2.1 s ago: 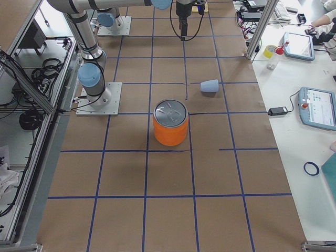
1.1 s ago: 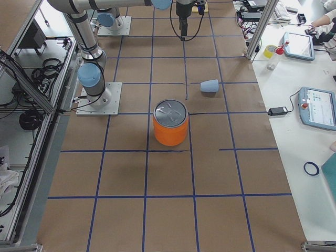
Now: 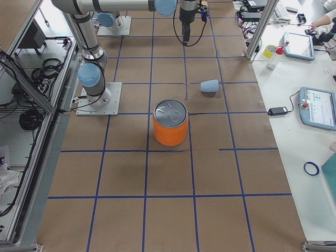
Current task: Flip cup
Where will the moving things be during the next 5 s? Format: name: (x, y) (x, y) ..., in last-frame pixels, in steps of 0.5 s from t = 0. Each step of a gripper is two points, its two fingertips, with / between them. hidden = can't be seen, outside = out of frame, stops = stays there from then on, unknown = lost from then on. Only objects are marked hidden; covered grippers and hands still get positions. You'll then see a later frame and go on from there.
light blue cup: (209, 86) (209, 86) (209, 86) (209, 86) (209, 86) (211, 83) (212, 79) (212, 74) (206, 60) (199, 46) (195, 44)
black robot gripper: (186, 46)/(186, 41) (197, 58)/(197, 53) (203, 68)/(203, 63) (208, 78)/(208, 72) (214, 88)/(213, 82) (215, 86)/(215, 80) (217, 82)/(216, 77) (217, 77)/(215, 72) (210, 61)/(206, 58) (203, 45)/(196, 44) (199, 42)/(190, 42)

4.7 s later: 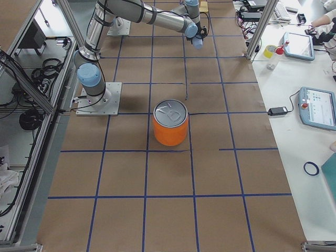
light blue cup: (197, 41) (194, 45) (193, 46) (192, 47) (192, 47) (192, 46) (192, 46) (192, 46) (192, 46) (193, 45) hidden
black robot gripper: (201, 40)/(193, 40) (199, 43)/(189, 43) (198, 44)/(187, 45) (198, 45)/(185, 46) (202, 46)/(191, 44) (205, 48)/(196, 43) (208, 49)/(202, 42) (208, 52)/(202, 44) (208, 56)/(203, 47) (208, 55)/(203, 47) (206, 52)/(201, 44)

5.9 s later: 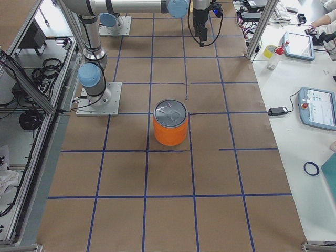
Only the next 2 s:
black robot gripper: (202, 46)/(198, 38) (198, 43)/(195, 36) (194, 41)/(193, 35) (192, 41)/(191, 36) (190, 42)/(190, 36)

